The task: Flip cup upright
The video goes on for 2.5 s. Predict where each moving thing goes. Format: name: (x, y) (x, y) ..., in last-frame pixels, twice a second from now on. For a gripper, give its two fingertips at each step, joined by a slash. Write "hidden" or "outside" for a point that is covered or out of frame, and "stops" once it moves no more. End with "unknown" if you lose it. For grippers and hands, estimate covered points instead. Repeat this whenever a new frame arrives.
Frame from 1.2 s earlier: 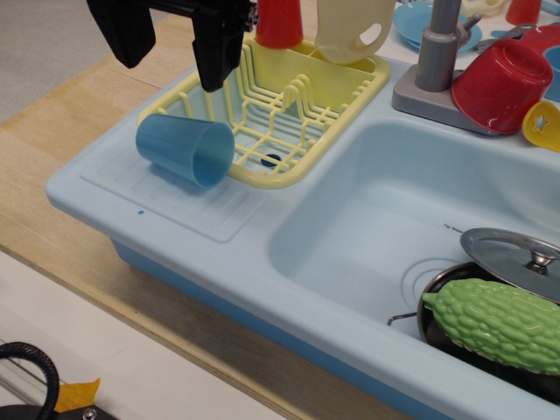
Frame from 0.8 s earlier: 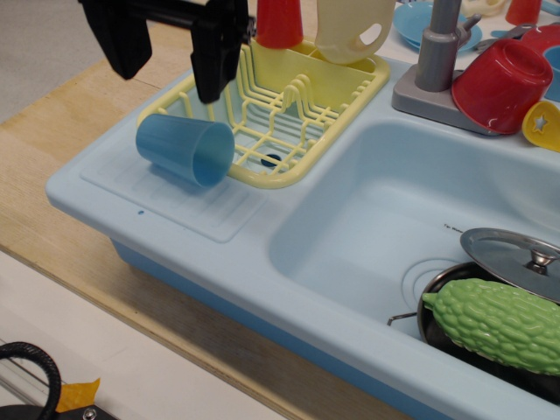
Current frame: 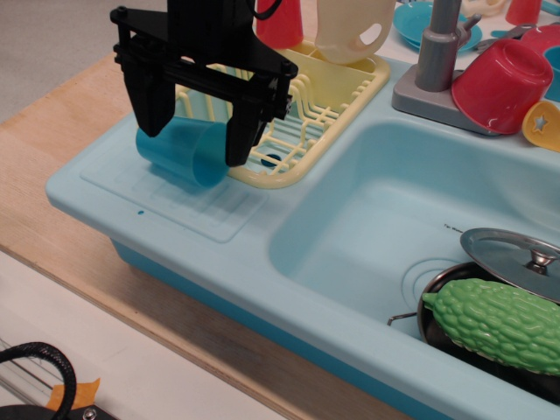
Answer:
blue plastic cup: (185, 150) (185, 151) (183, 150) (159, 150) (169, 152) (187, 155)
black robot gripper: (151, 136)/(235, 165) (154, 126)/(230, 154) (165, 123)/(218, 142) (153, 125)/(181, 135) (144, 82)/(162, 88) (141, 39)/(155, 43)

